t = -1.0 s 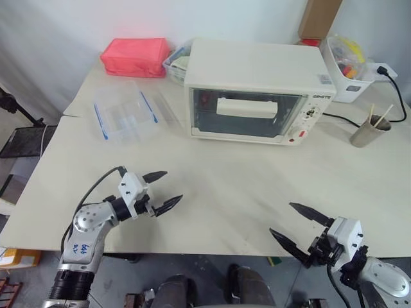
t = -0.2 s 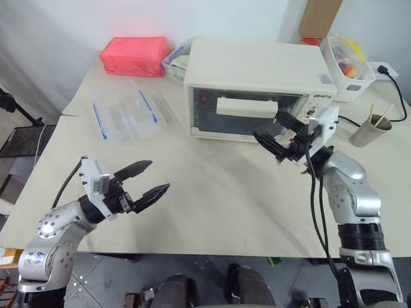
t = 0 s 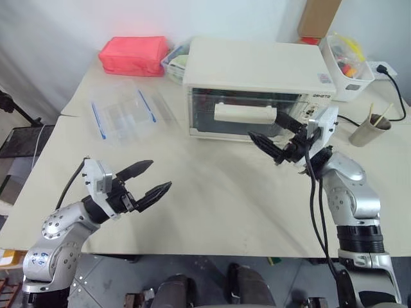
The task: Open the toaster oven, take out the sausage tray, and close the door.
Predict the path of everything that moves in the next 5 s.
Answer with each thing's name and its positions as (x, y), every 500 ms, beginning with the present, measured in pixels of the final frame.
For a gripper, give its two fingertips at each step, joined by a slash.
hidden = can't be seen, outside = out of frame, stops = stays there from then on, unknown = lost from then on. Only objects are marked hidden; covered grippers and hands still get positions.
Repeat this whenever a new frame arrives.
glass oven door with white handle: (243, 117) (236, 137) (239, 137) (242, 145) (239, 158) (236, 161) (232, 163) (231, 162) stops
metal baking tray: (238, 100) (236, 100) (238, 100) (244, 101) (244, 101) (240, 101) (236, 100) (235, 105) (235, 114) (235, 122) (235, 140)
red sausage: (206, 94) (205, 93) (208, 93) (214, 94) (214, 94) (209, 93) (205, 93) (203, 98) (202, 106) (201, 114) (205, 140)
red sausage: hidden (241, 106) (243, 106) (249, 107) (249, 107) (245, 107) (241, 106) (240, 112) (240, 122) (240, 133) (242, 151)
left gripper: (154, 161)/(172, 182) (163, 115)/(173, 121) (195, 110)/(196, 113) (197, 124)/(198, 126) (195, 142)/(199, 147) (188, 147)/(196, 155) (181, 152)/(194, 164) (184, 140)/(197, 153) (191, 120)/(203, 131) (198, 100)/(209, 109) (188, 106)/(194, 112)
right gripper: (270, 112)/(248, 132) (262, 144)/(243, 174) (265, 142)/(245, 171) (321, 182)/(292, 206) (321, 167)/(294, 185) (282, 141)/(268, 153) (244, 115)/(243, 121) (235, 116)/(236, 120) (234, 127)/(235, 131) (233, 138)/(234, 142) (235, 158)/(237, 161)

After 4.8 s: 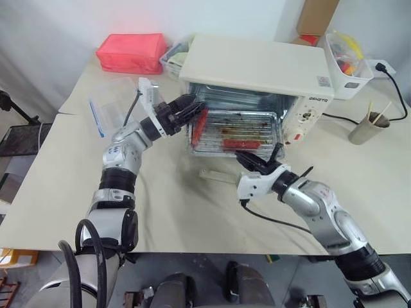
glass oven door with white handle: (230, 158) (234, 160) (233, 161) (232, 161) (232, 162) (233, 163) (232, 159) (242, 132) (249, 115) (252, 116) (253, 116)
metal baking tray: (234, 134) (236, 148) (224, 150) (217, 154) (202, 160) (162, 167) (133, 171) (140, 180) (184, 182) (223, 184) (238, 189)
red sausage: (200, 127) (213, 158) (204, 163) (198, 168) (184, 176) (156, 185) (133, 189) (138, 195) (172, 195) (206, 193) (225, 194)
red sausage: (241, 144) (243, 162) (235, 163) (229, 163) (215, 164) (179, 166) (151, 166) (159, 175) (201, 184) (237, 193) (251, 201)
left gripper: (196, 96)/(205, 103) (176, 123)/(177, 124) (185, 138)/(185, 141) (190, 151)/(189, 155) (176, 163)/(175, 167) (141, 178)/(141, 182) (116, 188)/(117, 192) (122, 194)/(122, 198) (159, 188)/(158, 191) (195, 180)/(194, 184) (211, 176)/(208, 180)
right gripper: (235, 151)/(236, 155) (236, 167)/(237, 171) (228, 168)/(230, 172) (225, 168)/(226, 176) (247, 167)/(247, 177) (277, 177)/(278, 179) (268, 177)/(268, 179) (277, 155)/(276, 159) (305, 168)/(297, 189) (327, 196)/(312, 228) (333, 203)/(316, 235)

